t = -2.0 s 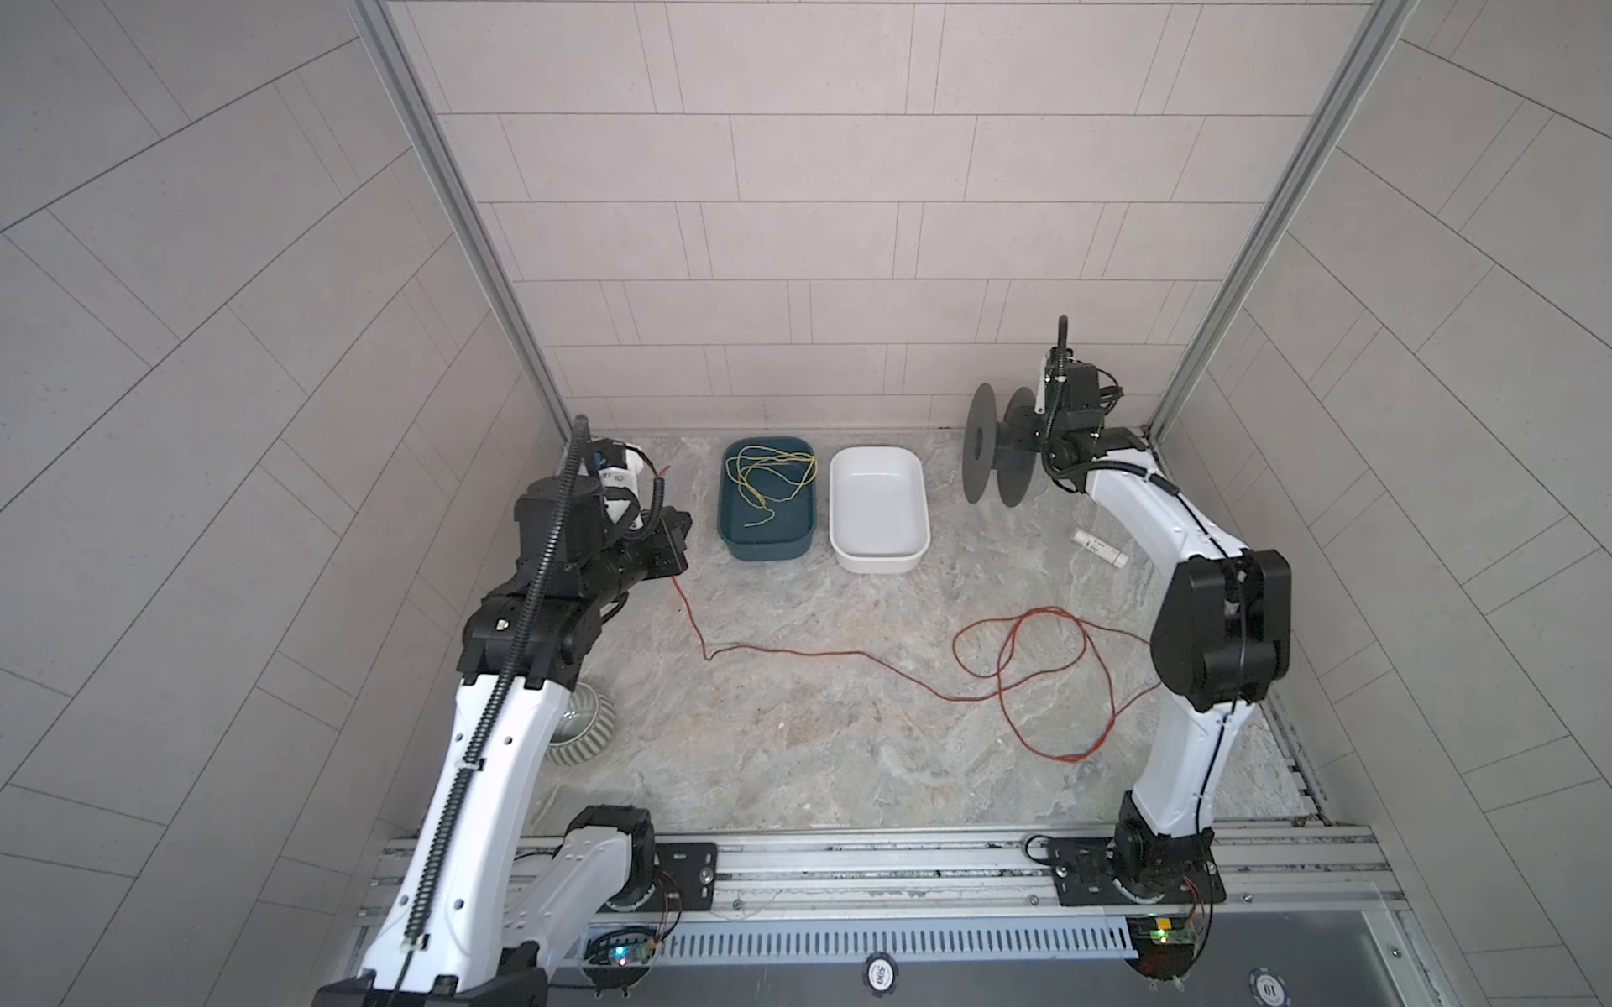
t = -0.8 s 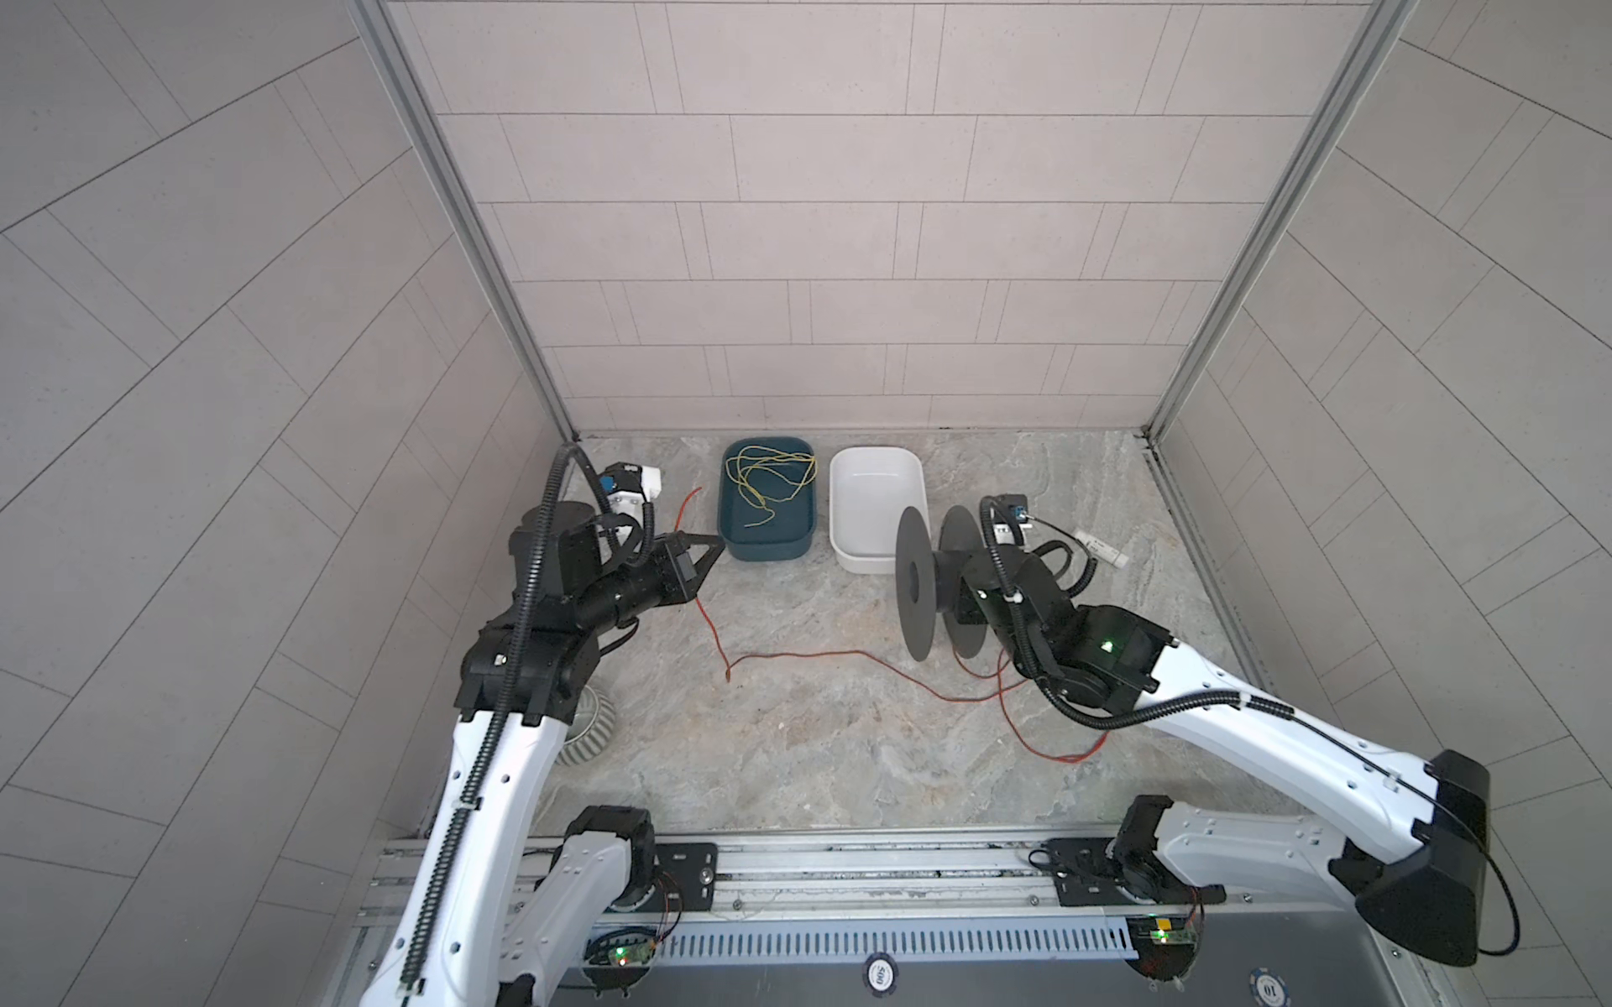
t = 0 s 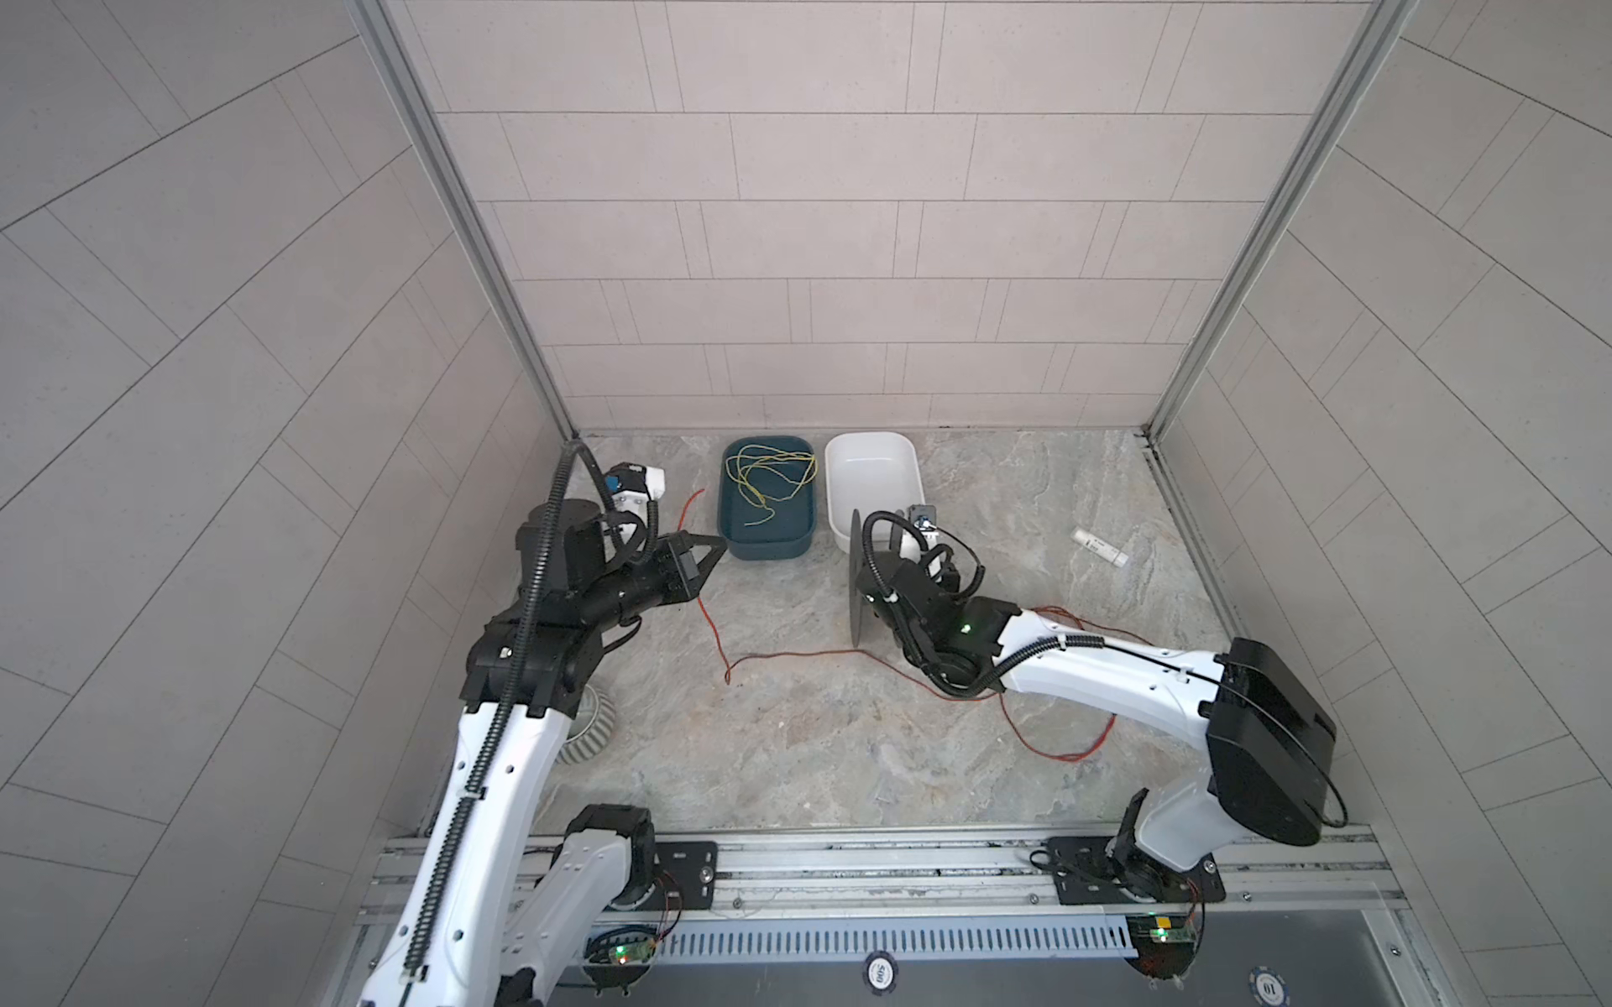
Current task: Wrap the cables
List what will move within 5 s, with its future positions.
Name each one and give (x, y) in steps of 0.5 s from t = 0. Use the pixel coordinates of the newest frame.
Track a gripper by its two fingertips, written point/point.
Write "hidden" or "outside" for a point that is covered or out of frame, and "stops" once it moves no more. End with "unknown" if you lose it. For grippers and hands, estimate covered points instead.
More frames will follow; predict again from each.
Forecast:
red cable: (972, 655) (972, 655) (974, 655) (978, 655) (983, 655) (990, 655) (990, 655) (1004, 653) (1018, 655) stops
left gripper: (725, 539)/(725, 544) (730, 541)/(730, 546) (736, 541)/(736, 546) (760, 552)/(760, 557) (790, 527)/(792, 534) (821, 498)/(824, 503) (824, 493)/(826, 501) (836, 510)/(837, 519) (853, 543)/(853, 559) (869, 563)/(869, 583) (868, 574)/(863, 593)
right gripper: (874, 566)/(874, 589) (866, 569)/(866, 592) (866, 555)/(864, 594) (868, 581)/(882, 626) (839, 640)/(882, 685) (793, 632)/(839, 675) (809, 592)/(816, 602) (895, 572)/(901, 582) (969, 574)/(974, 585) (1007, 585)/(1012, 595) (1008, 591)/(1013, 601)

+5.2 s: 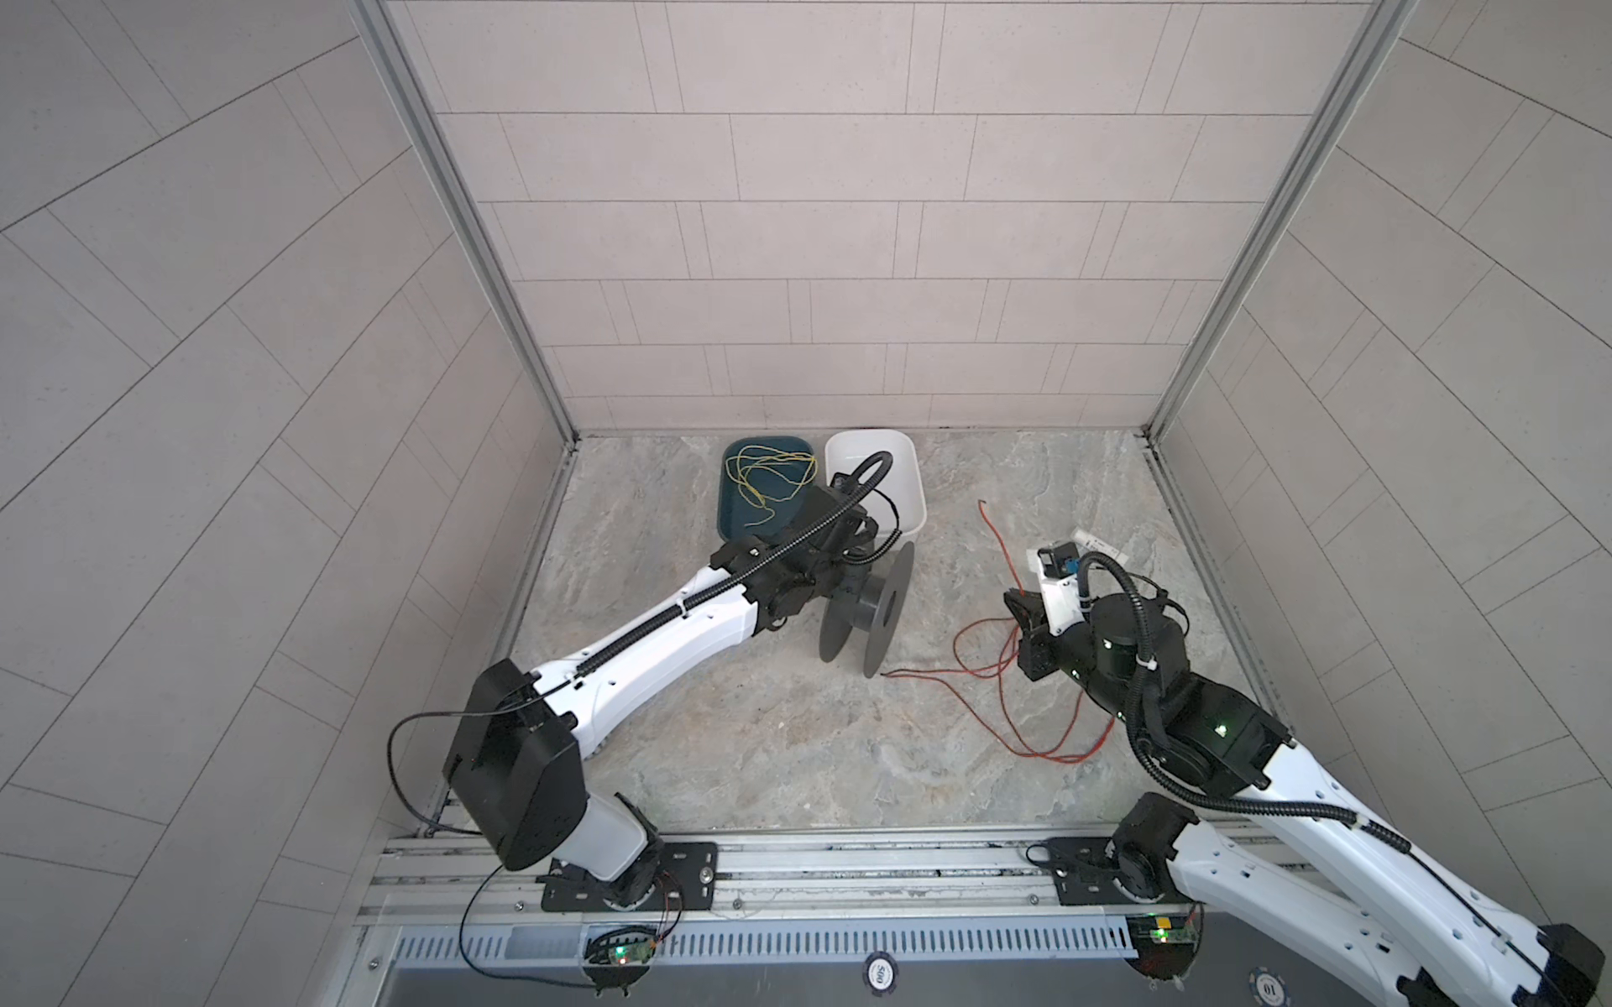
dark grey spool: (864, 604) (847, 598) (840, 591) stops
left gripper: (864, 582)/(856, 599) (852, 575)/(842, 593) (845, 568)/(835, 586) (832, 555)/(821, 577) (812, 535)/(798, 568) (827, 529)/(809, 564) (836, 528)/(819, 558) (842, 525)/(827, 557) (848, 523)/(834, 555) (851, 525)/(837, 561) (851, 529)/(834, 569)
right gripper: (1003, 594)/(1007, 604) (981, 590)/(983, 600) (972, 596)/(976, 606) (957, 586)/(961, 596) (934, 570)/(937, 578) (918, 554)/(919, 561) (906, 556)/(908, 563) (897, 561)/(899, 568) (889, 566)/(890, 573) stops

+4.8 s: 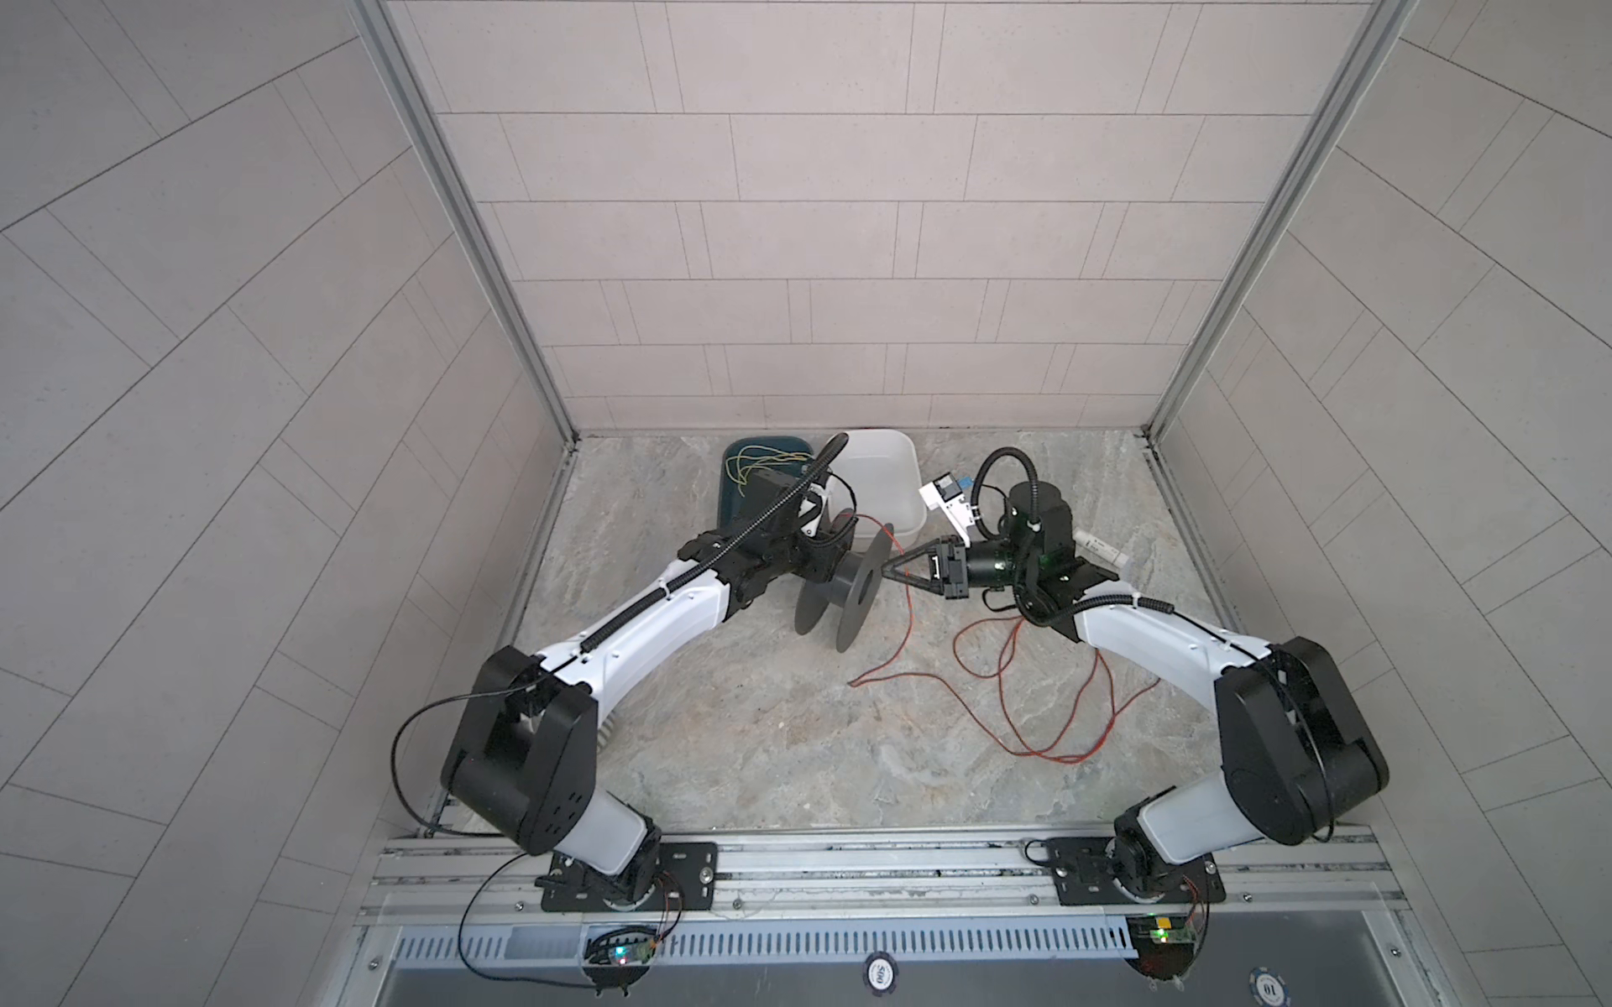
dark grey spool: (844, 579) (844, 579) (844, 579) (844, 579) (844, 579) (843, 578) (839, 571) (832, 556) (824, 541) (812, 529) (807, 524)
left gripper: (851, 531)/(834, 571) (851, 525)/(834, 565) (851, 524)/(834, 564) (851, 524)/(834, 564) (849, 526)/(832, 567) (846, 530)/(831, 568) (844, 528)/(830, 560) (838, 513)/(826, 542) (831, 496)/(821, 524) (816, 476)/(807, 501) (795, 467)/(790, 494)
right gripper: (882, 566)/(882, 574) (882, 564)/(882, 572) (873, 570)/(873, 576) (871, 569)/(871, 574) (871, 566)/(871, 571) (871, 564)/(871, 569) (875, 563)/(882, 562) (888, 559)/(908, 545) (900, 565)/(929, 552) (895, 608)/(921, 647) (860, 644)/(892, 687)

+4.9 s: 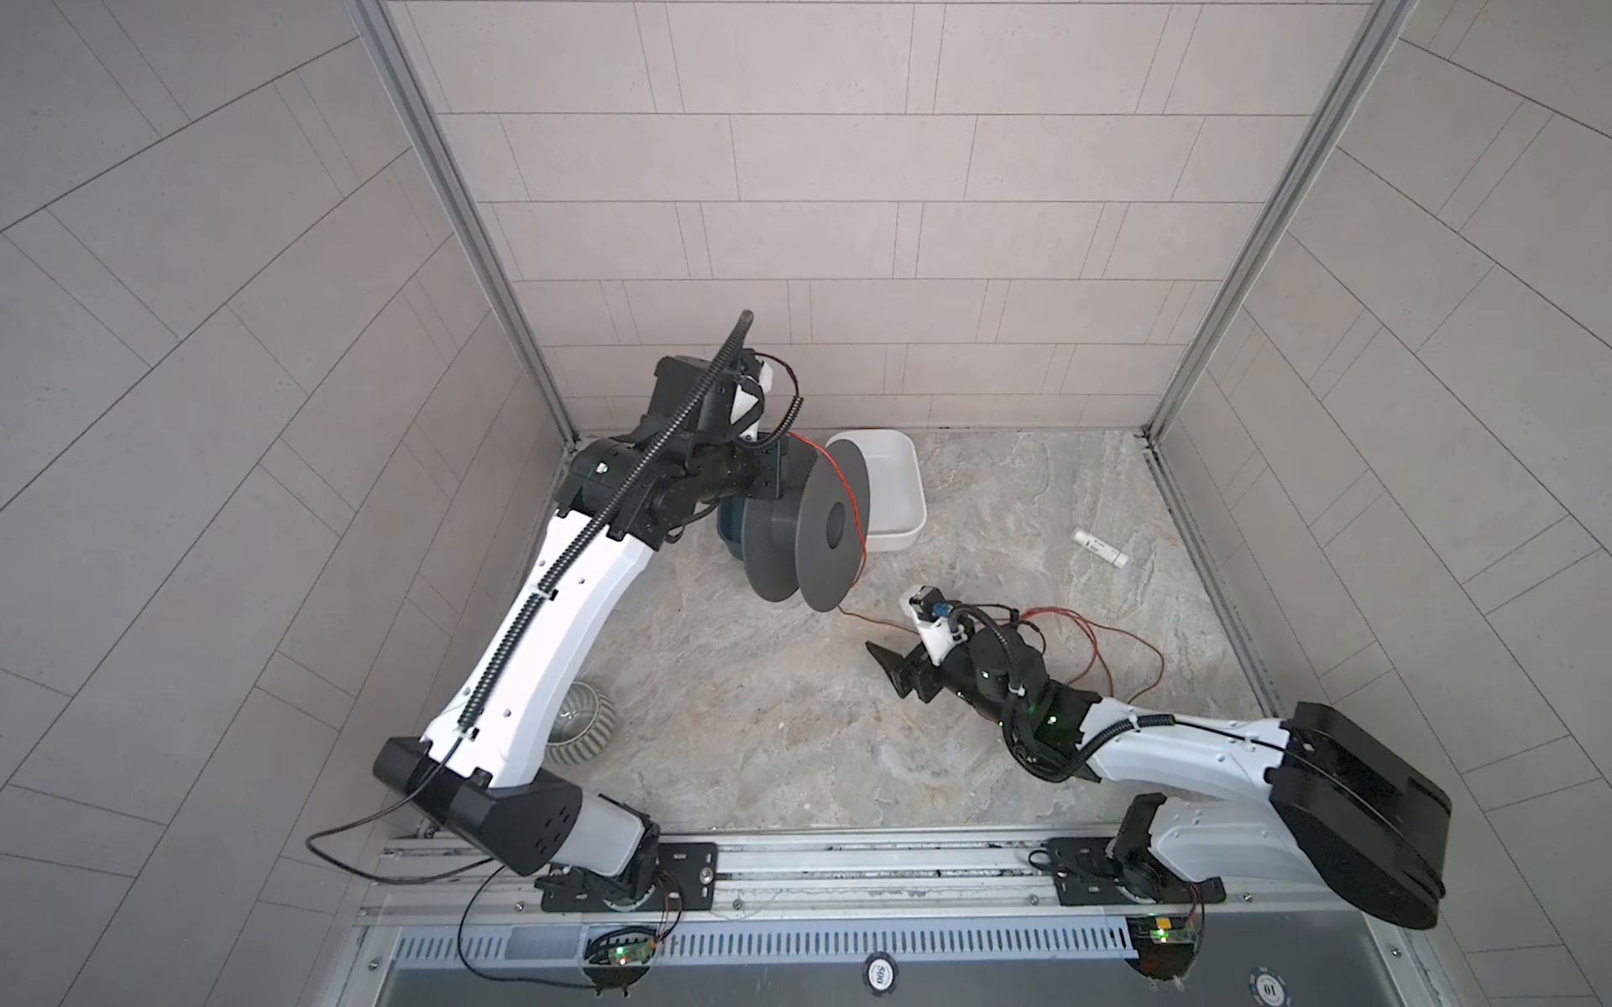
dark grey spool: (806, 521) (810, 530) (807, 529) (802, 528) (804, 531) (805, 535) (802, 509) (797, 481) (797, 485) (816, 511) (822, 545)
left gripper: (796, 466)/(791, 493) (792, 467)/(787, 496) (786, 464)/(781, 494) (778, 462)/(773, 492) (778, 464)/(773, 495) (778, 467)/(773, 497) (771, 455)/(772, 485) (761, 456)/(769, 483) (771, 471)/(781, 493) (801, 492)/(811, 514) (820, 524)/(824, 545)
right gripper: (866, 644)/(899, 687) (843, 636)/(876, 683) (847, 622)/(869, 657) (870, 605)/(877, 618) (899, 583)/(904, 595) (928, 560)/(931, 573) (924, 569)/(928, 582) (899, 604)/(906, 614) (871, 614)/(879, 624) (866, 593)/(874, 602) (886, 554)/(893, 561)

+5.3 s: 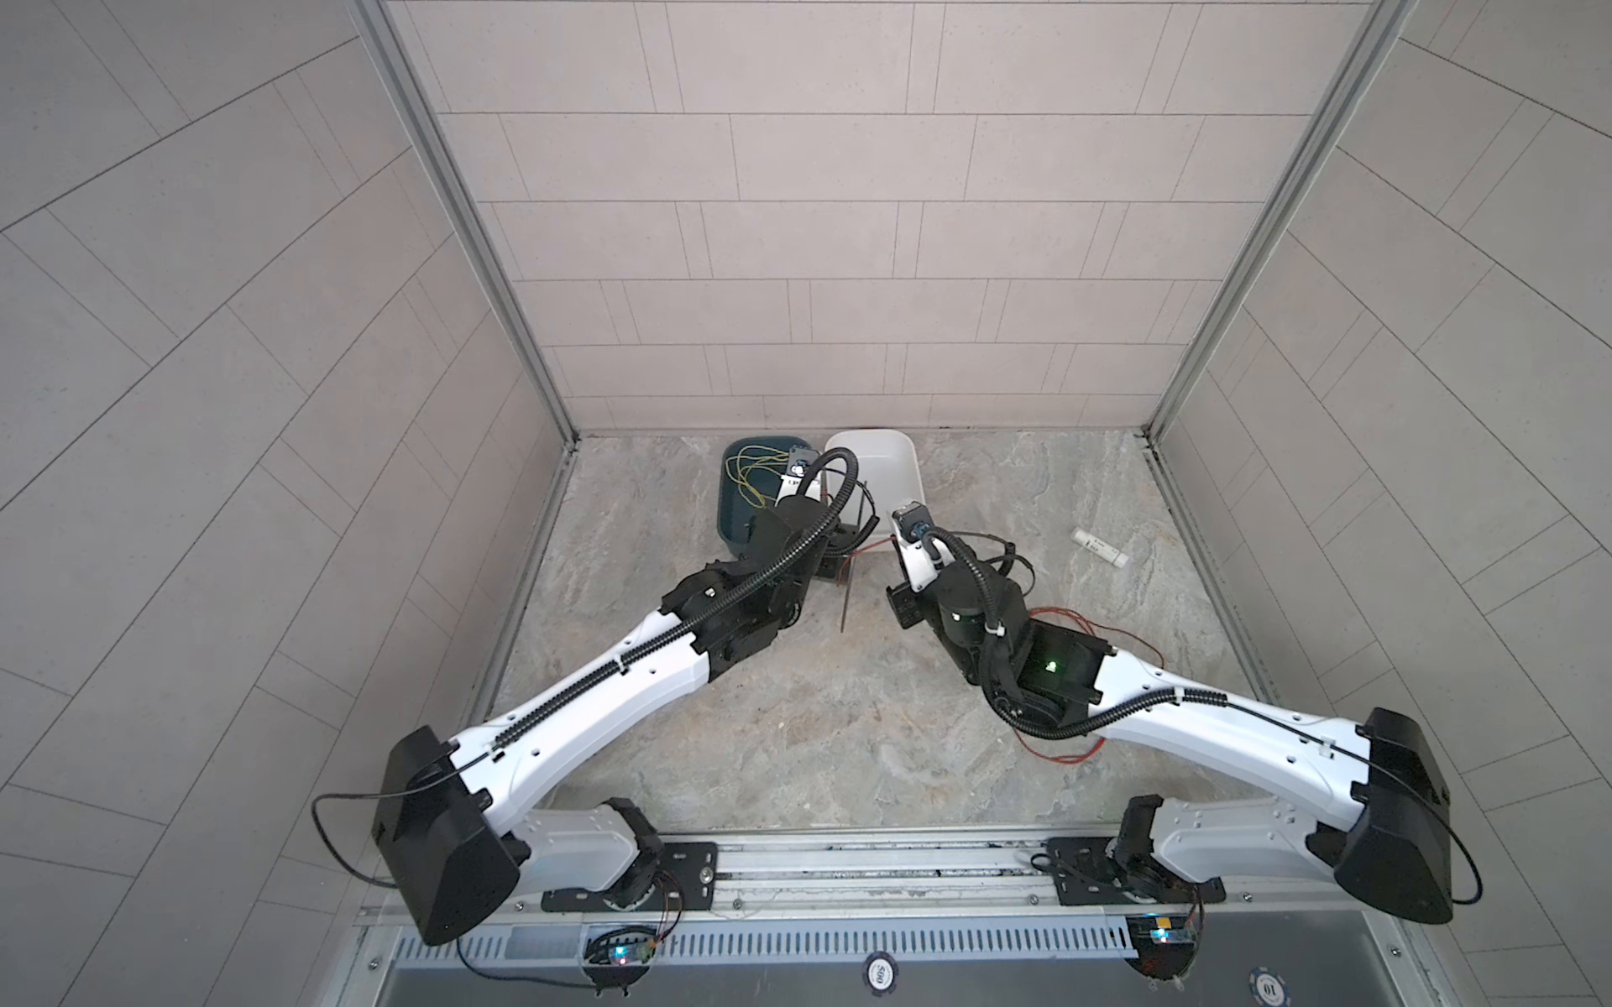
dark grey spool: (826, 561) (839, 584) (833, 592) (829, 579) (819, 558) (822, 554) (824, 548) (826, 541) (831, 526) (832, 498) (827, 487)
left gripper: (829, 539)/(829, 561) (846, 558)/(839, 580) (844, 565)/(835, 587) (838, 548)/(827, 572) (822, 519)/(812, 546) (813, 510)/(804, 537) (807, 503)/(801, 531) (802, 497)/(798, 525) (797, 485)/(798, 513) (783, 471)/(790, 498) (779, 471)/(789, 496)
right gripper: (892, 539)/(899, 546) (913, 514)/(920, 519) (924, 509)/(929, 515) (916, 529)/(921, 539) (908, 560)/(913, 570) (917, 577)/(922, 587) (924, 576)/(929, 586) (929, 571)/(934, 582) (935, 567)/(940, 577) (922, 586)/(928, 596) (897, 601)/(903, 611)

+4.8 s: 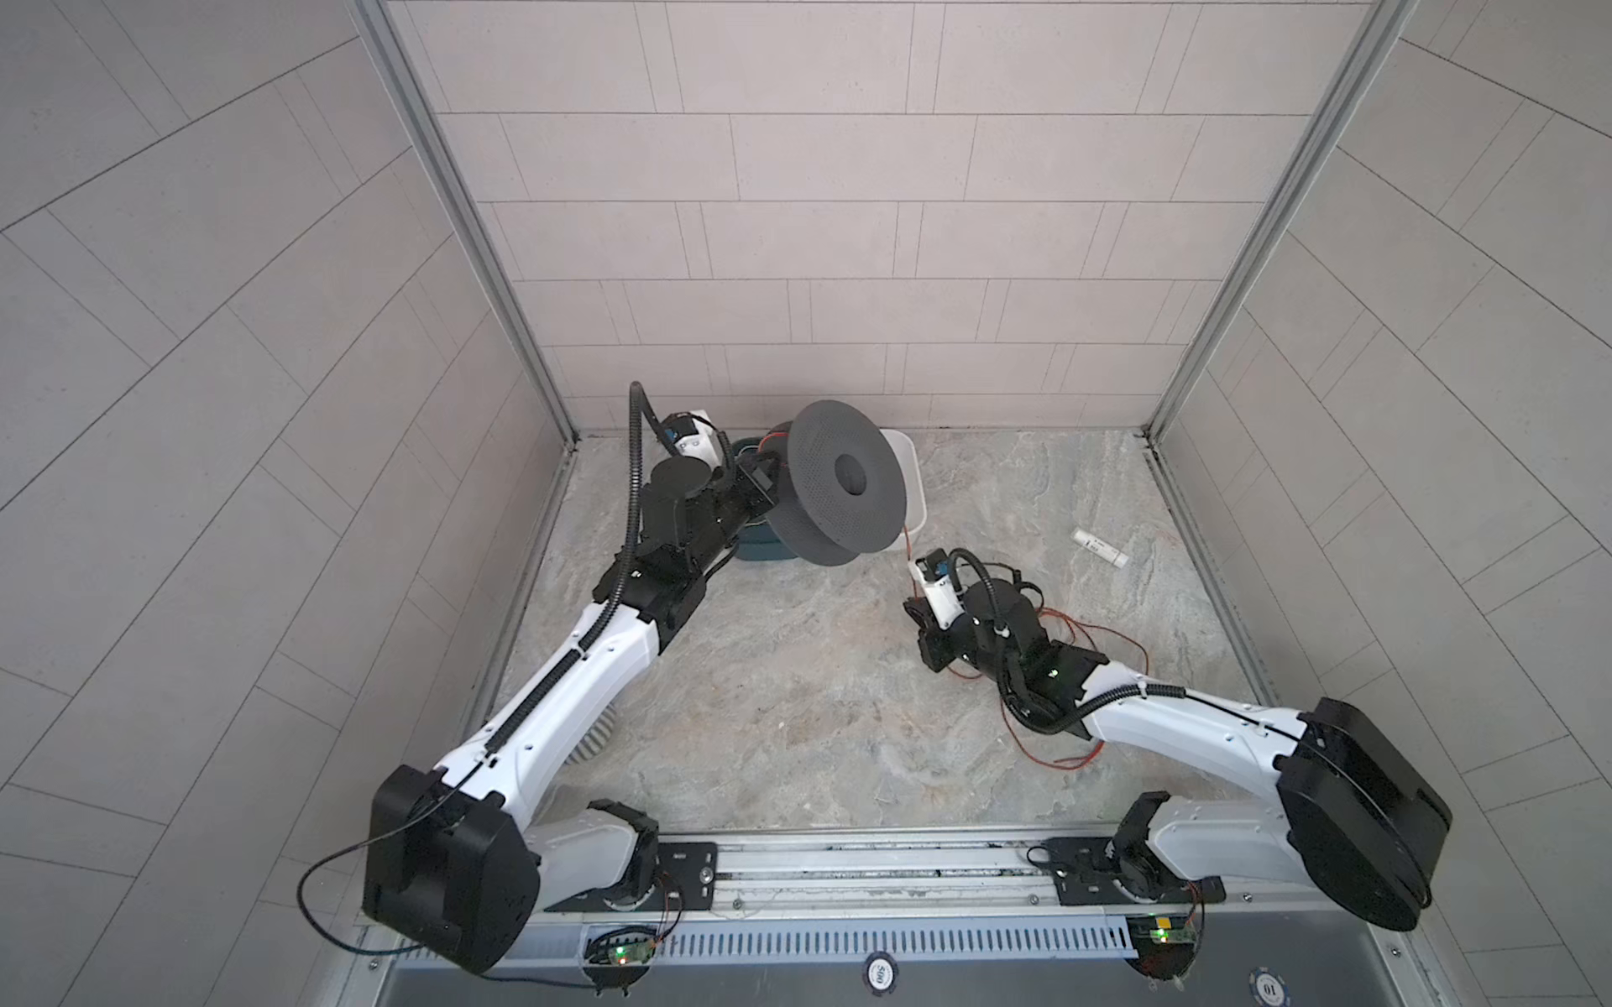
dark grey spool: (829, 483) (825, 493) (822, 502) (836, 520) (839, 534) (843, 541) (849, 549) (854, 539) (857, 523) (861, 515) (869, 509)
red cable: (998, 634) (975, 645) (952, 655) (930, 662) (924, 658) (927, 626) (929, 601) (922, 605) (912, 616) stops
left gripper: (776, 468)/(786, 493) (784, 475)/(794, 499) (792, 482)/(802, 505) (816, 498)/(824, 521) (826, 509)/(829, 532) (831, 514)/(830, 537) (834, 518)/(831, 543) (832, 506)/(830, 533) (831, 488)/(829, 517) (832, 476)/(830, 507) (836, 468)/(834, 498)
right gripper: (907, 599)/(912, 609) (883, 604)/(890, 613) (859, 608)/(868, 616) (853, 579)/(863, 586) (863, 543)/(872, 550) (899, 507)/(905, 516) (911, 496)/(918, 508) (914, 528)/(927, 555) (911, 567)/(933, 606) (899, 595)/(928, 635) (879, 607)/(912, 647)

